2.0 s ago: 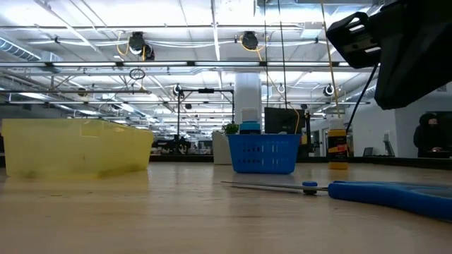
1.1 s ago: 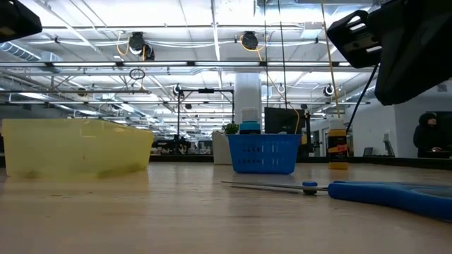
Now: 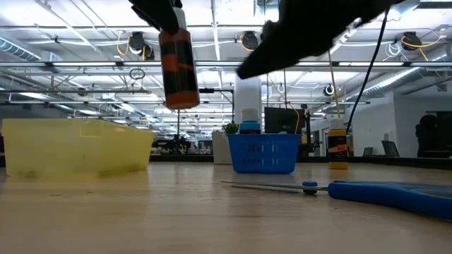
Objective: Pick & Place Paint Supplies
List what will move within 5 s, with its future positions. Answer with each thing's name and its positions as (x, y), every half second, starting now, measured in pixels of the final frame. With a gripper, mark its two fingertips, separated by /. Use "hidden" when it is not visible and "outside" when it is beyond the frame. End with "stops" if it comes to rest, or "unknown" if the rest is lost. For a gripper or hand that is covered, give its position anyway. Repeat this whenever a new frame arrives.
orange paint bottle: (178, 62) (200, 41) (222, 30) hidden hidden hidden hidden hidden hidden hidden hidden
robot's left gripper: (183, 41)/(177, 32) (204, 19)/(197, 9) (222, 8)/outside outside outside outside outside outside outside outside outside
robot's right gripper: (239, 78)/(237, 81) (204, 44)/(201, 62) (208, 59)/(205, 72) (223, 73)/(220, 78) outside outside outside outside outside outside outside

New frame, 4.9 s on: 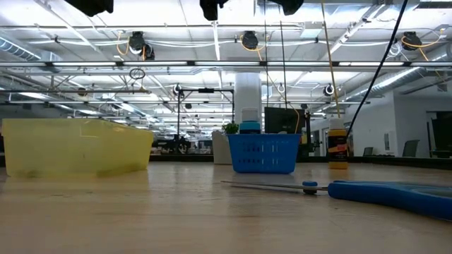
orange paint bottle: hidden hidden hidden (253, 0) (254, 4) (254, 5) (264, 23) (314, 111) (345, 163) (349, 162) (353, 161)
robot's left gripper: outside outside outside outside (262, 7)/outside (263, 5)/outside (257, 5)/outside outside (248, 6)/outside stops
robot's right gripper: outside outside outside/(276, 5) outside outside outside outside (282, 20)/(282, 20) (326, 75)/(322, 77) (337, 156)/(331, 152) (360, 171)/(355, 171)

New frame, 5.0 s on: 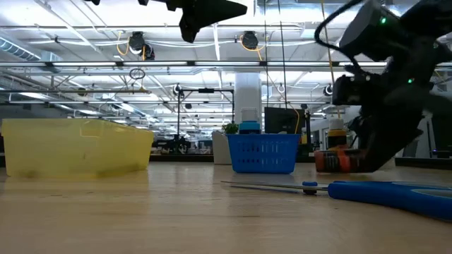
orange paint bottle: (353, 161) (353, 63) (331, 40) (326, 27) (322, 15) (310, 4) (299, 2) (299, 3) (292, 39) (283, 83) (280, 117)
robot's left gripper: (248, 6)/outside (279, 27)/outside (315, 78)/(333, 40) (327, 61)/(338, 34) (322, 68)/(329, 49) (324, 9)/outside (311, 7)/outside (310, 12)/outside (290, 51)/outside (254, 21)/outside (243, 15)/outside
robot's right gripper: (360, 171)/(355, 171) (371, 74)/(356, 85) (354, 47)/(334, 62) (365, 53)/(343, 67) (401, 28)/(359, 58) outside/(358, 21) outside outside outside (291, 53)/(290, 57) (281, 107)/(281, 108)

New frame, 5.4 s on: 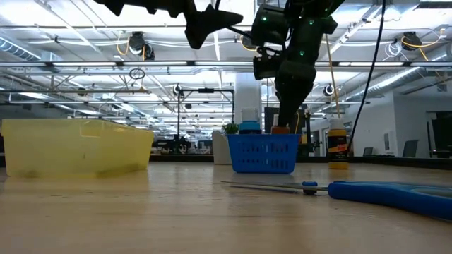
yellow paint bottle: (338, 145) (338, 145) (338, 145) (338, 145) (338, 145) (329, 131) (315, 109) (300, 102) (285, 106) (281, 129) (275, 140)
robot's right gripper: (281, 128)/(281, 128) (279, 123)/(279, 124) (313, 93)/(314, 93) (331, 115)/(332, 115) (334, 122)/(335, 123) (333, 122)/(334, 123) (319, 99)/(319, 101) (296, 64)/(295, 68) (279, 80)/(278, 83) (278, 103)/(276, 105) (271, 105)/(270, 107)

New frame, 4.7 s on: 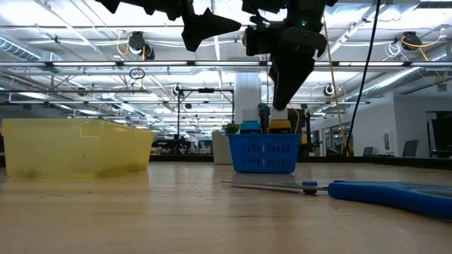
yellow paint bottle: (280, 140) (272, 140) stops
blue-handled scissors: (357, 193) (357, 193) (357, 193) (357, 193) (356, 192) (370, 192) (381, 192) (384, 195) (373, 193) (329, 185) (321, 183)
robot's left gripper: (241, 25)/outside (236, 32)/outside (262, 61)/(251, 15) (259, 158)/(256, 156) (245, 180)/(245, 180) (238, 214)/(238, 215) (238, 223)/(238, 223) (237, 223)/(237, 224) (237, 223)/(237, 223) (236, 224)/(236, 224) (233, 157)/(233, 157)
robot's right gripper: (277, 111)/(276, 112) (272, 93)/(270, 97) outside/(281, 16) outside outside outside outside outside outside outside/(397, 195) (441, 213)/(388, 194)

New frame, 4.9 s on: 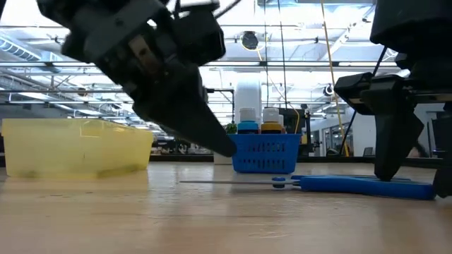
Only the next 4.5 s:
blue-handled scissors: (321, 183) (318, 183) (314, 184) (314, 184) (325, 183) (328, 183) (331, 182) (332, 180) (327, 170) (347, 103)
robot's left gripper: (237, 156)/(237, 155) (227, 193)/(227, 193) (230, 155)/(230, 154) (232, 140)/(232, 139) (227, 216)/(227, 216) (219, 237)/(219, 237) (218, 238)/(218, 238) (218, 239)/(218, 239) (219, 236)/(219, 237) (238, 131)/(238, 129)
robot's right gripper: (443, 213)/(389, 194) (431, 210)/(382, 193) (420, 209)/(376, 193) (412, 207)/(371, 192) (406, 199)/(368, 186) (392, 115)/(378, 126) (411, 159)/(413, 181) (401, 163)/(402, 190) (386, 173)/(385, 188) (383, 143)/(381, 146)

